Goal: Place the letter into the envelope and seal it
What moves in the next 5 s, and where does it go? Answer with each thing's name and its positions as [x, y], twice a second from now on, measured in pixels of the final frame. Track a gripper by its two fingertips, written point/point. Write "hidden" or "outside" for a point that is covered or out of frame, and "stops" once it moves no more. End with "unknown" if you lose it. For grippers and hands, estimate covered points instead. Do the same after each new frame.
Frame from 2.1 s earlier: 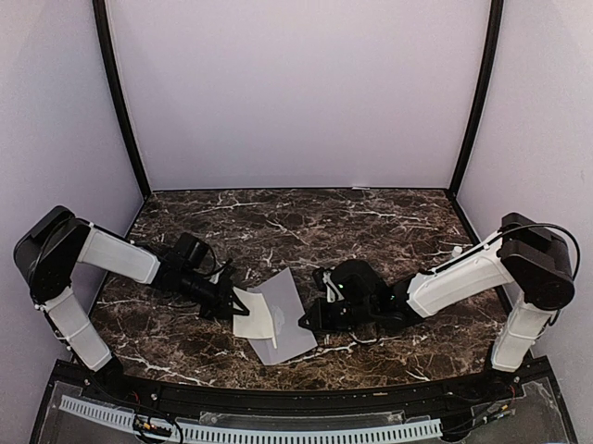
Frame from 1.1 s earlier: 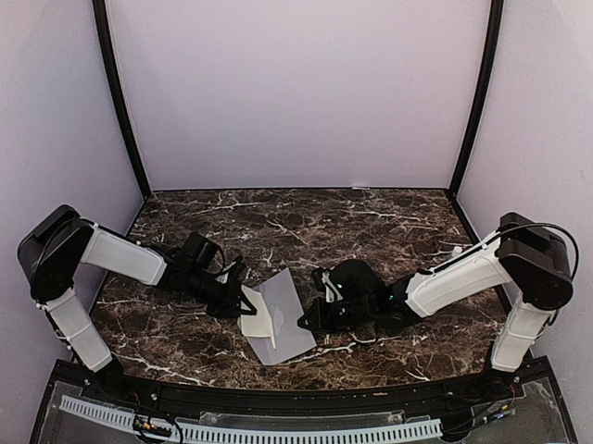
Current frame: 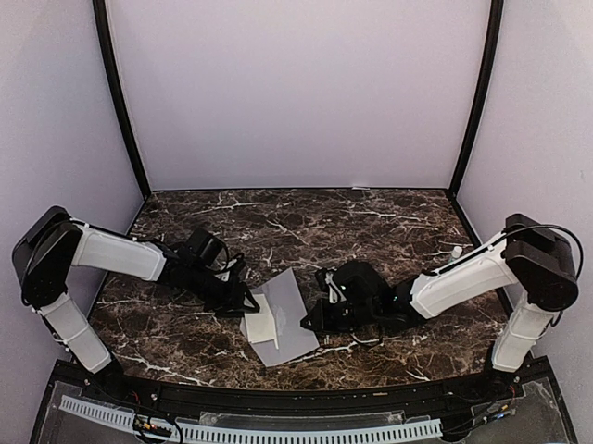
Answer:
cream folded letter: [265, 317] [265, 318] [266, 318] [267, 318] [276, 317] [281, 316] [283, 317] stops
robot's left gripper: [246, 313]/[258, 309] [243, 315]/[256, 311] [243, 323]/[256, 319] [248, 325]/[258, 322] [260, 323]/[267, 321] [267, 321]/[275, 319] [267, 320]/[279, 317] [256, 317]/[273, 316] [261, 319]/[277, 317] [262, 322]/[277, 320] [268, 323]/[279, 322]
robot's right gripper: [302, 323]/[303, 323] [303, 323]/[303, 323] [303, 323]/[303, 323] [303, 323]/[303, 323] [304, 324]/[304, 324] [304, 324]/[304, 324] [306, 324]/[310, 325] [306, 315]/[325, 315] [301, 327]/[319, 327] [297, 327]/[311, 328] [298, 328]/[310, 328]

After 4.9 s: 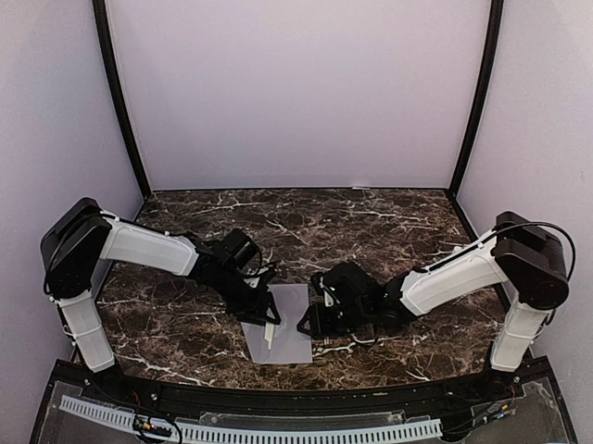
robot's left gripper: [268, 323]/[279, 322] [269, 323]/[280, 322] [262, 309]/[280, 309] [262, 325]/[279, 324] [266, 330]/[280, 330] [269, 331]/[282, 330] [250, 299]/[273, 301] [192, 203]/[215, 199] [136, 192]/[163, 188] [140, 197]/[166, 194] [142, 198]/[168, 195]
robot's right gripper: [298, 328]/[310, 328] [298, 328]/[310, 328] [303, 316]/[317, 317] [299, 325]/[314, 325] [297, 331]/[311, 331] [296, 331]/[310, 331] [310, 300]/[341, 299] [390, 238]/[428, 241] [437, 232]/[471, 238] [443, 246]/[468, 251] [447, 255]/[461, 257]

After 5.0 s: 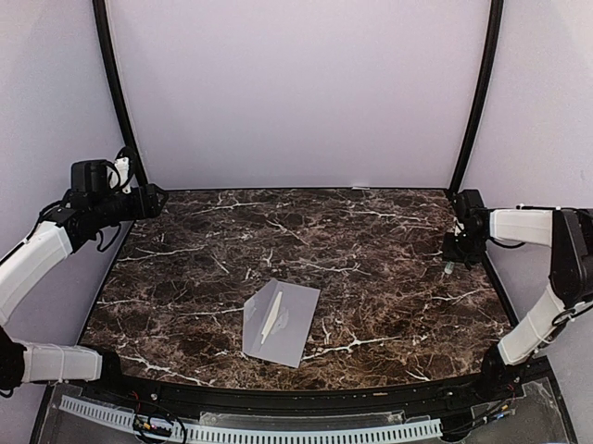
green and white glue stick: [452, 261] [447, 253] [412, 246] [345, 260] [301, 267] [297, 263] [294, 259] [292, 256] [289, 257] [287, 257] [284, 259]
small clear glue cap: hidden hidden hidden hidden [313, 254] [309, 249] [306, 245] [303, 241] [300, 241] [297, 241] [295, 243]
robot's left gripper: [141, 198]/[168, 195] [144, 199]/[169, 196] [217, 216]/[232, 228] [301, 264]/[303, 287] [304, 266]/[304, 283] [302, 272]/[302, 282] [302, 270]/[303, 277] [299, 260]/[300, 266] stops
robot's right gripper: [447, 255]/[462, 257] [450, 253]/[457, 254] [398, 231]/[405, 232] [311, 257]/[315, 255] [293, 265]/[296, 263] [291, 262]/[295, 260] [290, 257]/[303, 251] [299, 236]/[307, 234] [294, 240]/[300, 239] [296, 238]/[299, 237] [287, 247]/[292, 245]

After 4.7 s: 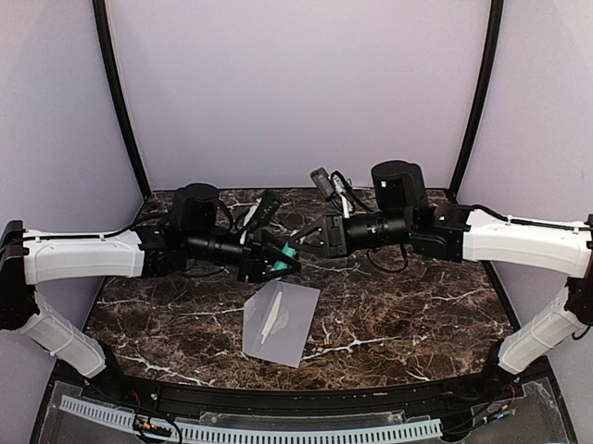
green and white glue stick: [285, 257] [284, 261] [285, 258] [282, 252] [247, 220] [199, 178] [198, 179] [198, 179] [209, 188] [235, 210] [247, 226]
small clear glue cap: [296, 241] [295, 244] [297, 242] [315, 222] [341, 204] hidden hidden hidden [385, 228] [385, 228] hidden
robot's left gripper: [297, 257]/[299, 268] [298, 262]/[299, 267] [299, 260]/[300, 266] [299, 260]/[301, 266] [242, 203]/[245, 205] [208, 178]/[213, 179] [208, 178]/[213, 179] [209, 178]/[213, 179] [217, 182]/[220, 183] [254, 213]/[253, 219] [266, 228]/[263, 234]
robot's right gripper: [290, 243]/[293, 242] [286, 247]/[293, 245] [291, 241]/[296, 241] [318, 210]/[322, 210] [343, 206]/[350, 205] [382, 224]/[388, 224] [385, 224]/[391, 224] [379, 227]/[395, 227] [380, 193]/[405, 194] [325, 187]/[335, 180] [261, 232]/[266, 222]

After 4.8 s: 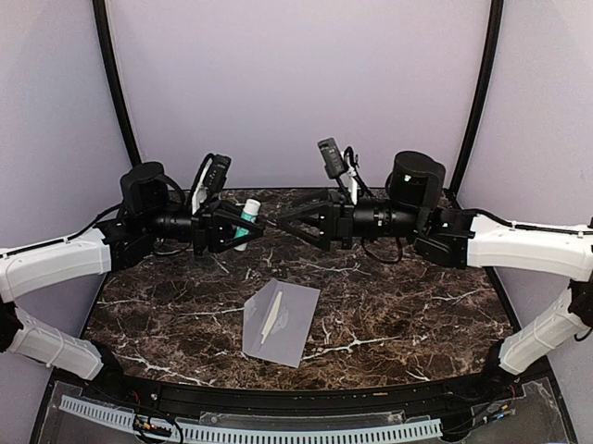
green and white glue stick: [246, 225] [248, 230] [250, 235] [256, 231] [262, 226] [268, 222] [268, 224] [267, 218] [261, 212] [263, 215] [271, 211]
robot's left gripper: [264, 226]/[262, 232] [268, 232]/[265, 238] [270, 235]/[267, 241] [272, 233]/[265, 245] [273, 234]/[267, 247] [273, 238]/[269, 246] [273, 240]/[270, 245] [273, 237]/[269, 242] [266, 226]/[269, 231] [263, 228]/[274, 243] [279, 239]/[277, 255]
robot's right gripper: [278, 221]/[283, 209] [256, 223]/[261, 215] [245, 216]/[248, 211] [244, 215]/[245, 213] [262, 195]/[264, 193] [261, 201]/[263, 199] [258, 206]/[265, 198] [258, 211]/[261, 208] [252, 203]/[259, 201] [254, 206]/[261, 205] [264, 195]/[268, 194]

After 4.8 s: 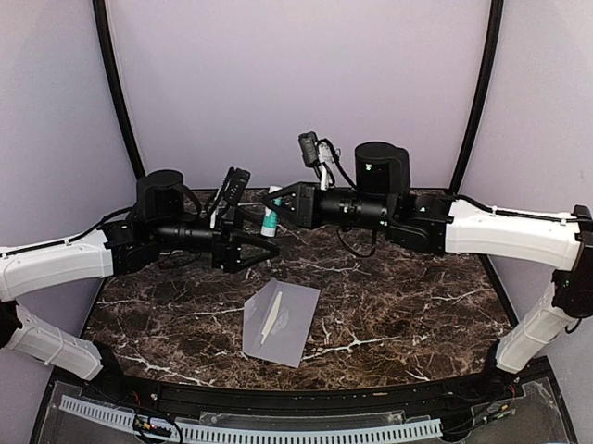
green and white glue stick: [271, 212] [269, 211] [266, 209] [267, 209] [264, 213] [265, 212] [268, 220] [270, 231] [270, 231] [269, 227] [269, 224]
robot's left gripper: [276, 233]/[278, 252] [277, 238]/[272, 249] [273, 235]/[270, 239] [275, 232]/[275, 237] [266, 231]/[270, 234] [267, 230]/[270, 234] [274, 244]/[271, 249] [276, 254]/[270, 260] [278, 254]/[273, 260] [270, 229]/[274, 234] [270, 238]/[274, 243]
robot's right gripper: [266, 198]/[271, 198] [261, 195]/[264, 194] [260, 197]/[263, 196] [262, 200]/[266, 199] [257, 202]/[265, 202] [278, 196]/[302, 195] [292, 207]/[296, 196] [269, 227]/[267, 218] [261, 221]/[262, 219] [260, 201]/[266, 200] [259, 212]/[268, 211]

